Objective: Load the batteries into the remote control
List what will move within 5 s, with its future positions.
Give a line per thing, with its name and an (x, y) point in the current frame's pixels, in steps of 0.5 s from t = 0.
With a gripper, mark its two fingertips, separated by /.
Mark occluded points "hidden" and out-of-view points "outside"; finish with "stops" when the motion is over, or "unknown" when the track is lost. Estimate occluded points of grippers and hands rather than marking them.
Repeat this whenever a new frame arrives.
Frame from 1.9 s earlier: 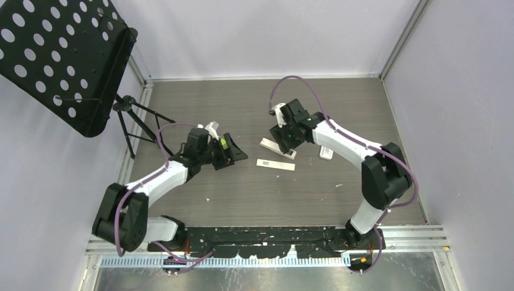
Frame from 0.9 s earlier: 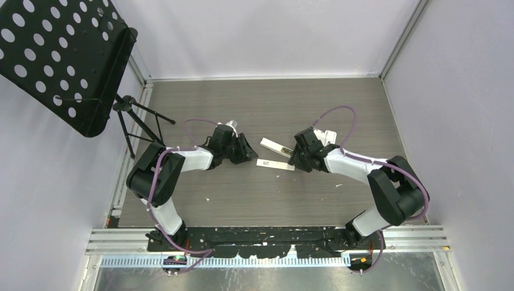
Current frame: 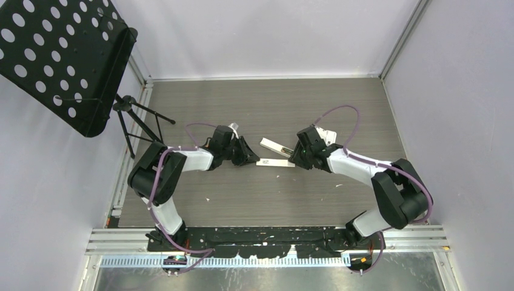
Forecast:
white battery cover: (275, 163) (278, 154) (279, 150) (281, 150) (282, 151) (282, 150) (280, 142) (278, 137) (277, 136) (285, 139) (278, 144)
robot's left gripper: (257, 160)/(260, 158) (261, 153)/(263, 151) (265, 152)/(268, 150) (265, 152)/(271, 147) (268, 154)/(272, 150) (271, 147)/(271, 147) (267, 136)/(267, 136) (265, 129)/(265, 129) (264, 132)/(264, 132) (256, 133)/(261, 127) (246, 139)/(257, 132)
robot's right gripper: (289, 160)/(296, 163) (293, 149)/(300, 151) (294, 146)/(301, 148) (294, 143)/(303, 146) (294, 144)/(303, 147) (295, 142)/(307, 147) (294, 133)/(310, 142) (290, 139)/(299, 144) (289, 136)/(292, 138) (294, 138)/(294, 139) (286, 143)/(286, 143)

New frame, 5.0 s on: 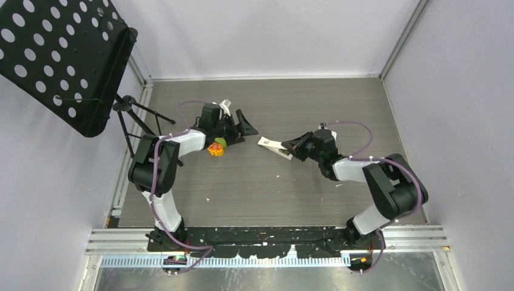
robot's left gripper: (245, 139)/(257, 132) (245, 141)/(257, 134) (248, 134)/(261, 127) (252, 136)/(263, 130) (254, 136)/(264, 130) (256, 135)/(265, 129) (263, 134)/(271, 129) (265, 143)/(270, 138) (263, 144)/(270, 140) stops
robot's right gripper: (284, 144)/(284, 144) (283, 136)/(283, 136) (283, 143)/(284, 143) (284, 145)/(284, 145) (283, 141)/(283, 141) (285, 146)/(285, 146) (286, 148)/(286, 148) (287, 153)/(287, 153) (291, 154)/(291, 154) stops

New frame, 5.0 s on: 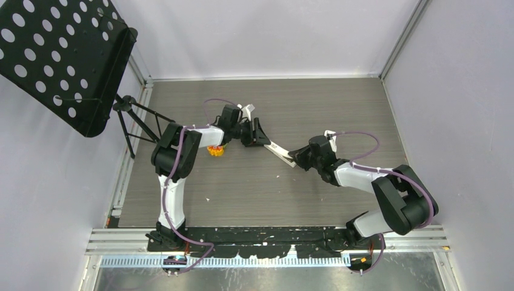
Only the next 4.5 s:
robot's left gripper: (264, 145)/(271, 143) (265, 146)/(270, 145) (265, 146)/(270, 145) (266, 146)/(270, 145) (266, 145)/(270, 145) (266, 144)/(269, 144) (265, 139)/(267, 139) (244, 130)/(263, 128) (226, 130)/(248, 128) (197, 141)/(221, 142)
robot's right gripper: (291, 155)/(291, 155) (293, 156)/(295, 160) (300, 163)/(306, 170) (300, 166)/(304, 170) (299, 165)/(301, 168) (297, 164)/(297, 164) (294, 160)/(294, 160) (303, 138)/(312, 144) (343, 128)/(364, 140) (403, 141)/(422, 160)

